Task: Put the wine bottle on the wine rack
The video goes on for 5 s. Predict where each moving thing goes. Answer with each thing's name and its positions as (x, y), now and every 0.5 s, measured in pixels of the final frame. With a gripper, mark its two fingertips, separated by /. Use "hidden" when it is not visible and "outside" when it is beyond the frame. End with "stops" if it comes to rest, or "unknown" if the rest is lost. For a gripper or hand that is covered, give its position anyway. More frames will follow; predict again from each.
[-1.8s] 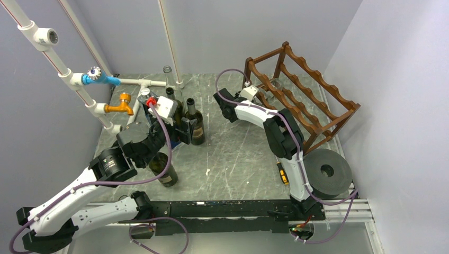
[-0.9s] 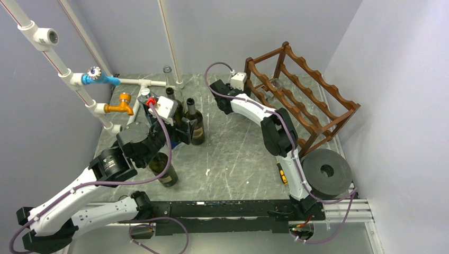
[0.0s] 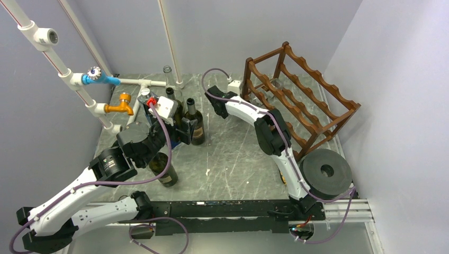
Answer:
robot's left gripper: (173, 109)/(197, 120) (176, 109)/(199, 120) (214, 111)/(232, 122) (231, 101)/(248, 106) (230, 91)/(247, 100) (225, 87)/(243, 97) (182, 77)/(205, 88) (171, 85)/(196, 95) (168, 83)/(193, 93) (172, 84)/(196, 94) (177, 85)/(200, 95)
robot's right gripper: (241, 109)/(241, 109) (234, 107)/(248, 105) (284, 66)/(306, 72) (283, 94)/(301, 99) (283, 99)/(300, 103) (259, 98)/(280, 101) (246, 105)/(260, 117) (233, 106)/(242, 120) (239, 102)/(246, 112) (240, 108)/(251, 111) (236, 111)/(249, 107)

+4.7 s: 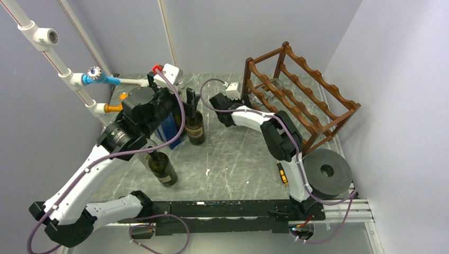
robot's right gripper: (240, 109)/(252, 108) (237, 112)/(249, 106) (240, 109)/(249, 105) (242, 110)/(248, 106) (244, 111)/(248, 108) (241, 113)/(248, 108) (237, 110)/(245, 105) (238, 109)/(244, 103) (242, 108)/(245, 105) (241, 114)/(241, 114) (243, 116)/(243, 116)

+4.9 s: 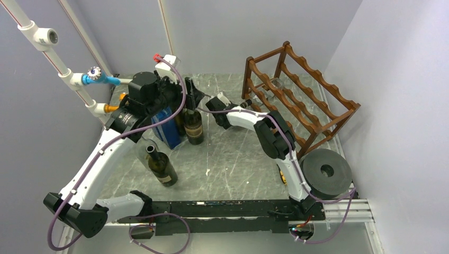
robot's right gripper: (243, 117)/(243, 117) (249, 112)/(251, 112) (243, 108)/(251, 112) (241, 101)/(250, 106) (243, 102)/(251, 107) (243, 104)/(249, 107) (243, 105)/(247, 108) (242, 106)/(247, 110) stops

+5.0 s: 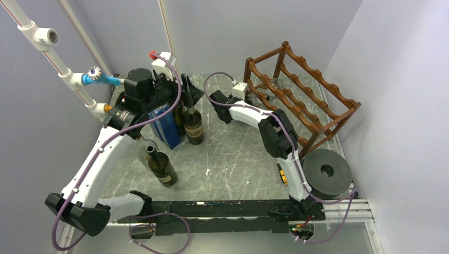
wooden wine rack: (300, 99) (300, 99) (300, 99) (301, 97) (304, 95) stops
robot's right gripper: (244, 108)/(249, 110) (245, 110)/(250, 110) (246, 110)/(250, 110) (243, 111)/(248, 113) (239, 107)/(243, 110) (244, 108)/(247, 112) (243, 106)/(251, 113) (234, 111)/(251, 118) (236, 105)/(257, 105) (282, 84)/(305, 83) (286, 92)/(294, 90)

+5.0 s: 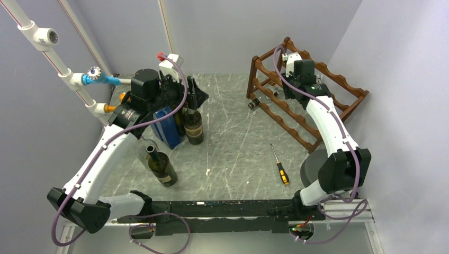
dark wine bottle with brown label: (194, 124) (194, 124) (194, 124) (194, 124) (194, 124) (194, 124) (194, 124) (193, 124) (197, 125) (211, 127) (222, 126)
wooden wine rack: (306, 93) (297, 95) (292, 95) stops
clear glass bottle with dark cap: (272, 91) (265, 88) (260, 89) stops
robot's left gripper: (189, 90)/(208, 96) (191, 91)/(209, 96) (191, 91)/(209, 96) (190, 90)/(208, 96) (183, 85)/(203, 93) (164, 81)/(187, 87) (172, 83)/(193, 90) (172, 84)/(193, 90) (177, 85)/(197, 91) (188, 87)/(206, 93) (189, 114)/(204, 120)
robot's right gripper: (286, 92)/(293, 90) (274, 90)/(277, 88) (269, 93)/(272, 90) (265, 98)/(283, 86) (251, 89)/(272, 82) (202, 123)/(219, 111) (190, 128)/(206, 115) (184, 128)/(199, 115) (187, 129)/(199, 117) (209, 134)/(214, 118) (219, 133)/(223, 117)

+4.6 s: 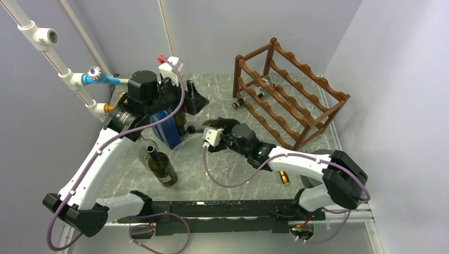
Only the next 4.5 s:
dark wine bottle with brown label: (215, 127) (224, 126) (228, 126) (228, 133) (223, 141) (218, 134) stops
robot's left gripper: (190, 94)/(207, 101) (194, 122)/(206, 127) (202, 138)/(209, 140) (203, 147)/(208, 148) (200, 152)/(205, 153) (198, 145)/(203, 146) stops
robot's right gripper: (213, 135)/(218, 118) (220, 133)/(224, 116) (222, 134)/(225, 117) (224, 139)/(224, 123) (220, 150)/(222, 135) (218, 148)/(223, 130) (221, 167)/(231, 148) (216, 145)/(234, 152) (211, 130)/(220, 148) (205, 134)/(211, 146)

